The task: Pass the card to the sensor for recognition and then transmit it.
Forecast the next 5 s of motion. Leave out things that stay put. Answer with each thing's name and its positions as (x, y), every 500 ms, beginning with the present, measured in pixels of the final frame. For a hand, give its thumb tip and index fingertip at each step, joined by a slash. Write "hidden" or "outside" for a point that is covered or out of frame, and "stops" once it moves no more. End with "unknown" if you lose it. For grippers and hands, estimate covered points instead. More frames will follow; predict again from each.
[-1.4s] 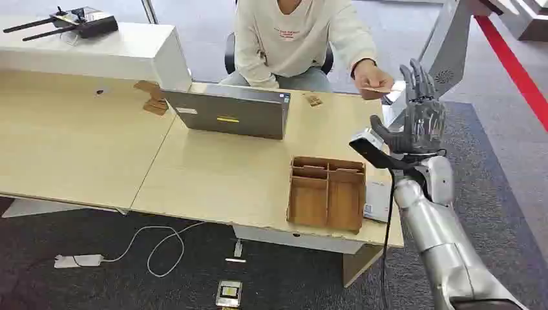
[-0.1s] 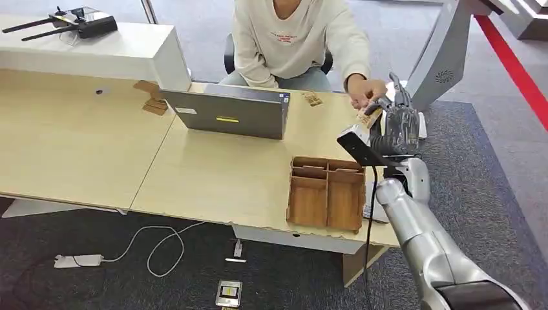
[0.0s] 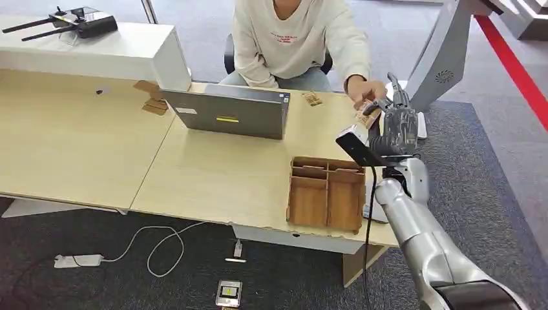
tan printed card: (367, 117) (384, 129) (402, 141) (408, 151) (400, 157) (398, 164) (402, 170) (387, 177) (362, 182) (355, 176) (363, 172)
wooden desk organizer: (326, 194) (326, 194) (326, 194) (326, 194) (326, 194) (326, 194) (326, 194) (326, 194) (319, 193) (313, 192) (313, 192)
tan printed card: (347, 171) (347, 171) (347, 171) (347, 171) (347, 171) (347, 171) (347, 171) (347, 171) (341, 170) (333, 170) (333, 170)
robot hand: (367, 119)/(366, 111) (384, 131)/(384, 123) (401, 143)/(403, 134) (408, 153)/(411, 144) (400, 159)/(401, 150) (399, 165)/(400, 157) (402, 171)/(402, 162) (389, 178)/(387, 170) (363, 182)/(361, 175) (357, 177)/(355, 169) (364, 173)/(362, 165)
human hand on the right: (366, 104)/(358, 108) (337, 95)/(331, 100) (307, 86)/(305, 92) (289, 81)/(288, 88) stops

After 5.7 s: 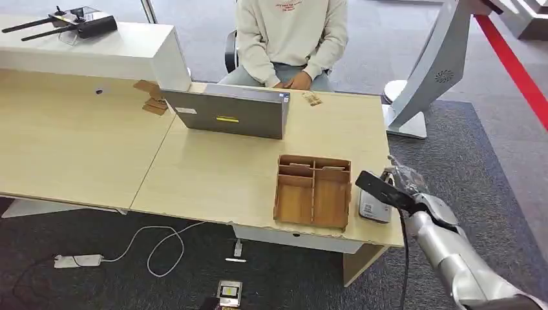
tan printed card: (382, 181) (388, 181) (386, 169) (377, 145) (362, 133) (359, 127) (352, 117) (317, 95) (315, 98) stops
robot hand: (384, 182)/(384, 173) (390, 182)/(391, 175) (389, 168)/(390, 160) (381, 143)/(381, 134) (366, 134)/(365, 126) (364, 129)/(362, 121) (368, 130)/(374, 113) (369, 136)/(400, 92) (373, 142)/(398, 99) (361, 156)/(378, 112) (347, 173)/(358, 127)
human hand on the right: (287, 82)/(286, 88) (291, 77)/(290, 83) (320, 78)/(317, 84) (352, 96)/(350, 103) (351, 115)/(356, 118) (353, 122)/(362, 124) (349, 114)/(359, 116) (327, 89)/(332, 93) (308, 79)/(309, 83) (282, 67)/(281, 73) (286, 80)/(284, 85)

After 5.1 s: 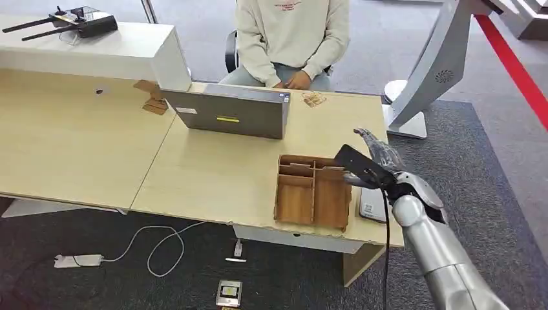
robot hand: (344, 176)/(355, 130) (339, 177)/(351, 134) (333, 177)/(348, 138) (326, 178)/(339, 142) (319, 179)/(329, 146) (323, 173)/(334, 136) (325, 172)/(336, 134) (327, 172)/(338, 136) (332, 170)/(338, 147) (339, 163)/(339, 155) (349, 140)/(346, 133)

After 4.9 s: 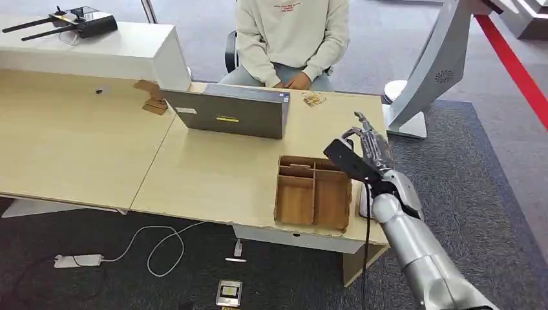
tan printed card: hidden hidden hidden hidden (337, 101) (336, 105) (334, 105) (299, 79) (292, 54) (323, 106) (331, 160)
robot hand: (347, 142)/(344, 135) (359, 132)/(355, 126) (371, 123)/(367, 117) (370, 122)/(366, 116) (438, 98)/(468, 64) (498, 116)/(529, 107) (507, 219)/(532, 205) outside outside outside outside
human hand on the right: (287, 82)/(285, 87) (319, 101)/(326, 104) (351, 120)/(367, 121) (348, 121)/(363, 121) (335, 94)/(343, 98) (332, 99)/(342, 103) (332, 99)/(340, 103) (297, 76)/(300, 81) (273, 77)/(268, 80) outside outside
human hand on the left: (285, 85)/(283, 90) outside outside outside (265, 77)/(261, 84) (266, 84)/(256, 95) (266, 84)/(255, 95) (273, 67)/(267, 75) (294, 44)/(291, 51) (330, 97)/(323, 104) (338, 156)/(337, 164)

